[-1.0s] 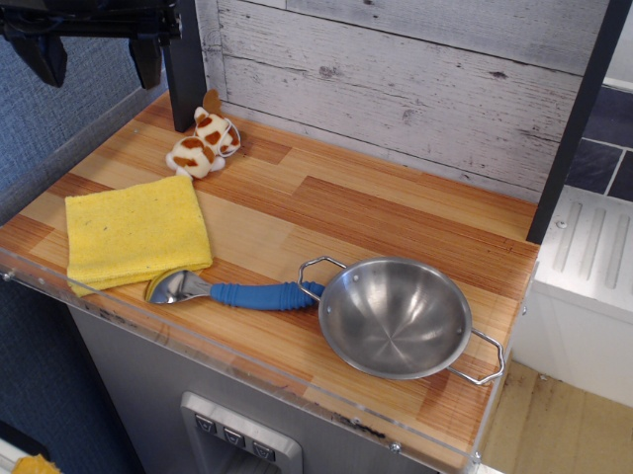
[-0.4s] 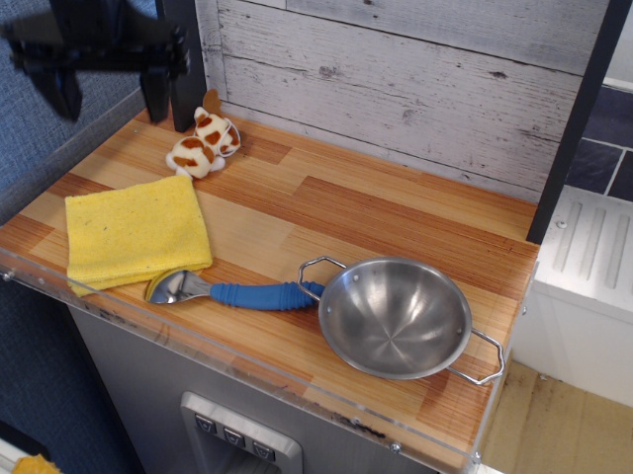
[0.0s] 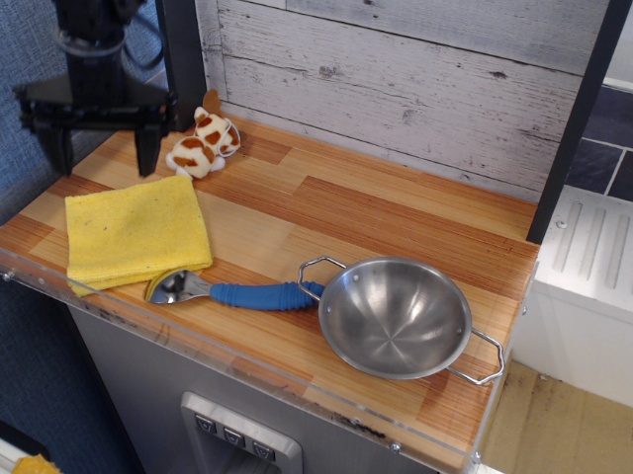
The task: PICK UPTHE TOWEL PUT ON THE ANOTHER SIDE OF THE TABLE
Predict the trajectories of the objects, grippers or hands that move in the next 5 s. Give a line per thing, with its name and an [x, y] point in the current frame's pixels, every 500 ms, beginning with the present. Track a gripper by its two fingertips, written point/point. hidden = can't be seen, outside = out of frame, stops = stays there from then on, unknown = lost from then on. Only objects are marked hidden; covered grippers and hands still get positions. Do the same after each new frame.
yellow towel: [136, 233] [136, 233] [136, 233] [158, 231] [235, 223] [330, 224] [424, 224] [424, 228] stops
black robot gripper: [63, 175]/[146, 176] [80, 220]/[156, 217] [90, 248]/[162, 242] [113, 246]/[183, 237] [192, 234]/[259, 229] [286, 228]/[354, 230] [381, 221]/[448, 230] [382, 202]/[454, 208] [383, 184]/[461, 187] [361, 131]/[443, 130] [343, 102]/[429, 99]

